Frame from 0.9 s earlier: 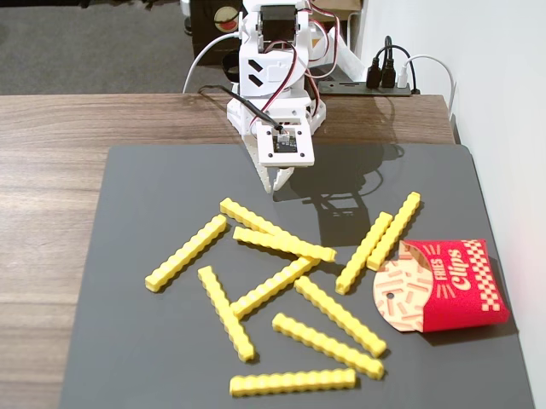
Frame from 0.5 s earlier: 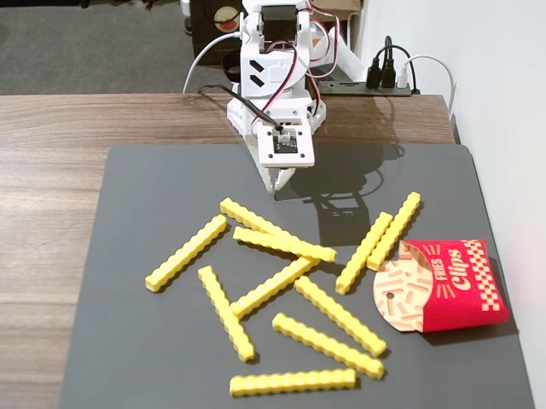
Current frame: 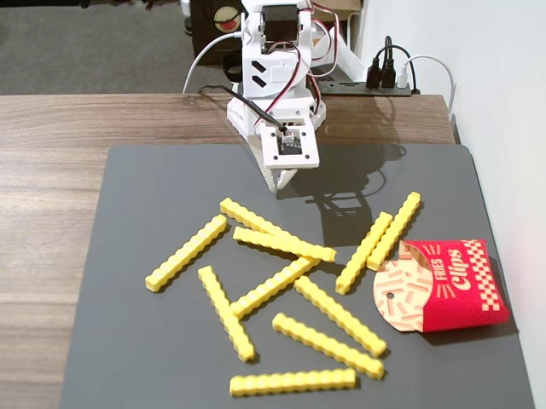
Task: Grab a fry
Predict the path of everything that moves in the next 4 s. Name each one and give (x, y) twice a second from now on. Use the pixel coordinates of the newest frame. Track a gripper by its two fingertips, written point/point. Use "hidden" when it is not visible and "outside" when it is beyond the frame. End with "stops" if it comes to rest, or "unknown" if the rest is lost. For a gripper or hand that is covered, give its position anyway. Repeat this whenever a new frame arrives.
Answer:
yellow fry clip: (264, 228) (264, 228) (264, 228) (264, 228) (264, 228) (264, 228) (264, 228) (254, 233) (255, 228)
yellow fry clip: (284, 244) (284, 244) (284, 244) (284, 244) (284, 244) (284, 244) (284, 244) (225, 285) (210, 295)
yellow fry clip: (186, 253) (186, 253) (186, 253) (186, 253) (186, 253) (186, 253) (186, 253) (175, 261) (172, 262)
yellow fry clip: (226, 313) (226, 313) (226, 313) (226, 313) (226, 313) (226, 313) (226, 313) (216, 324) (213, 327)
yellow fry clip: (394, 231) (394, 231) (394, 231) (394, 231) (394, 231) (394, 231) (394, 231) (385, 232) (382, 233)
gripper: (275, 187)/(275, 187) (263, 174)/(263, 174) (226, 159)/(226, 159) (210, 182)/(225, 177) (220, 201)/(247, 191) (221, 207)/(246, 196) (219, 213)/(244, 202) (220, 214)/(226, 211) (227, 208)/(232, 205)

